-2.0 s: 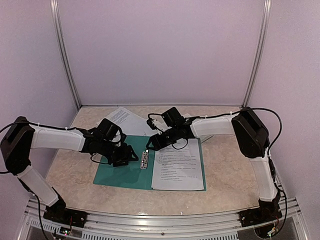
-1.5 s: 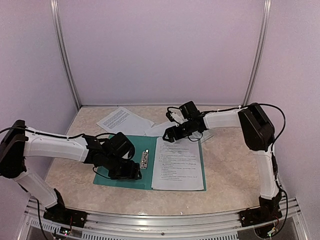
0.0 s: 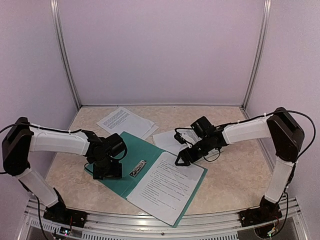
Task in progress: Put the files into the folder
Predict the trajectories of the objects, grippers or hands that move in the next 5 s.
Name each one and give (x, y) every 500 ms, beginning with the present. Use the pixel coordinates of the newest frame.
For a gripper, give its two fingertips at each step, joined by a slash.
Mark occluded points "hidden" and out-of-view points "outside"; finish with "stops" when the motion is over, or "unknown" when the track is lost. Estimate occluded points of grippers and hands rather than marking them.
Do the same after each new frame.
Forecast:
robot's left gripper: (104, 178)/(120, 177) (111, 170)/(123, 168) (117, 175)/(125, 172) (128, 174)/(136, 175) (137, 170)/(142, 172) (137, 171)/(143, 173) (129, 172)/(138, 176) (129, 173)/(136, 176) (130, 177)/(134, 178) stops
robot's right gripper: (176, 163)/(184, 159) (164, 139)/(171, 136) (146, 153)/(150, 152) (143, 157)/(147, 155) (145, 157)/(148, 156) (145, 156)/(149, 156) (145, 157)/(149, 156) (146, 157)/(149, 157) (146, 158)/(149, 157) (141, 160)/(144, 159) (140, 164)/(143, 163)

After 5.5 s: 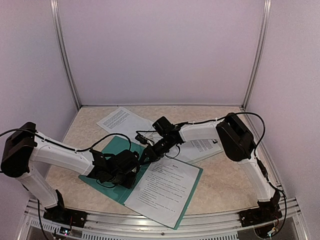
robot's left gripper: (130, 178)/(132, 179) (130, 178)/(132, 179) (130, 178)/(132, 179) (130, 178)/(132, 179) (130, 178)/(132, 180) (131, 178)/(132, 180) (131, 178)/(132, 180) (131, 178)/(133, 179) (130, 178)/(136, 181) (127, 170)/(137, 175) (131, 150)/(142, 151)
robot's right gripper: (139, 164)/(142, 164) (139, 165)/(140, 165) (140, 165)/(140, 165) (140, 165)/(141, 165) (140, 165)/(140, 165) (139, 164)/(139, 164) (139, 164)/(139, 164) (139, 163)/(139, 163) (139, 159)/(144, 158) (145, 153)/(153, 151) (152, 154)/(160, 152)

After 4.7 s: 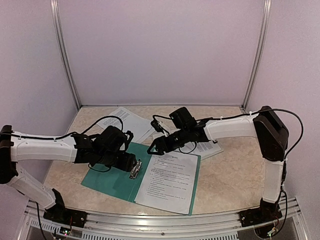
robot's left gripper: (124, 159)/(136, 163) (134, 150)/(143, 151) (143, 156)/(148, 156) (143, 157)/(147, 157) (141, 158)/(146, 159) (138, 158)/(144, 158) (127, 153)/(137, 154) (113, 147)/(129, 145) (107, 138)/(121, 132) (109, 142)/(119, 132) (113, 136)/(121, 126)
robot's right gripper: (149, 152)/(156, 149) (153, 155)/(160, 153) (157, 160)/(164, 158) (159, 164)/(165, 163) (159, 165)/(165, 163) (158, 165)/(164, 164) (157, 164)/(165, 161) (180, 131)/(193, 130) (177, 117)/(188, 116) (155, 113)/(165, 114) (152, 119)/(161, 121)

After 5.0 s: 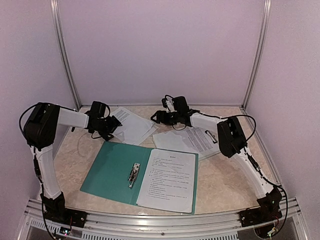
loose stack of printed sheets: (129, 125) (133, 125) (144, 124) (149, 124) (152, 124) (156, 124) stops
clipboard with printed page: (187, 143) (187, 143) (189, 145) (191, 147) stops
robot's left gripper: (113, 136)/(121, 125) (120, 133)/(126, 123) (127, 136)/(134, 126) (133, 137)/(140, 128) (130, 133)/(138, 125) (133, 129)/(141, 120) (139, 129)/(145, 120) (141, 129)/(146, 122) (140, 130)/(145, 123) (132, 133)/(138, 126) (133, 133)/(139, 125)
robot's right gripper: (151, 119)/(160, 121) (148, 122)/(156, 124) (159, 131)/(166, 131) (164, 135)/(171, 135) (166, 132)/(176, 132) (172, 119)/(182, 120) (168, 123)/(175, 125) (167, 125)/(173, 127) (169, 126)/(171, 127) (170, 127)/(170, 127) (168, 124)/(168, 124)

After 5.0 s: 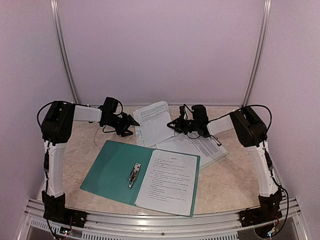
loose stack of printed sheets: (155, 125) (156, 111) (171, 120) (184, 147) (188, 161) (187, 161) (185, 162) stops
robot's left gripper: (133, 133)/(139, 125) (132, 135)/(138, 126) (129, 135)/(137, 125) (143, 150)/(153, 139) (156, 155)/(166, 144) (161, 156)/(171, 146) (159, 159)/(170, 150) (160, 159)/(169, 151) stops
robot's right gripper: (168, 125)/(168, 125) (170, 109)/(170, 109) (184, 118)/(184, 118) (202, 151)/(202, 151) (204, 162)/(213, 164) (204, 159)/(214, 159) (200, 163)/(207, 162) (198, 163)/(206, 162) (201, 168)/(209, 168) (199, 167)/(206, 167) (199, 167)/(205, 167)

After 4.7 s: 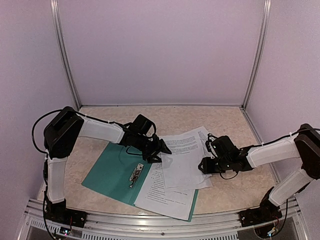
open green folder with metal clip: (146, 177) (145, 177) (147, 176) (147, 176) (146, 176) (145, 176) (140, 173) stops
loose stack of printed sheets: (185, 162) (183, 162) (182, 161) (182, 161) (182, 161) (180, 160) (175, 150) (172, 151) (163, 152) (124, 146) (102, 150)
robot's left gripper: (162, 161)/(171, 153) (156, 160)/(166, 154) (160, 160)/(168, 155) (161, 159)/(168, 154) (165, 159)/(170, 155) (166, 157)/(166, 157) (160, 144)/(160, 144) (164, 146)/(165, 145) (157, 141)/(157, 141) (120, 135)/(120, 135) (102, 137)/(102, 137)
robot's right gripper: (199, 167)/(205, 167) (199, 168)/(205, 168) (197, 168)/(203, 168) (197, 168)/(203, 168) (197, 168)/(202, 168) (196, 168)/(205, 169) (198, 157)/(213, 156) (199, 160)/(213, 159) (198, 162)/(213, 160) (178, 161)/(192, 156) (162, 168)/(174, 162)

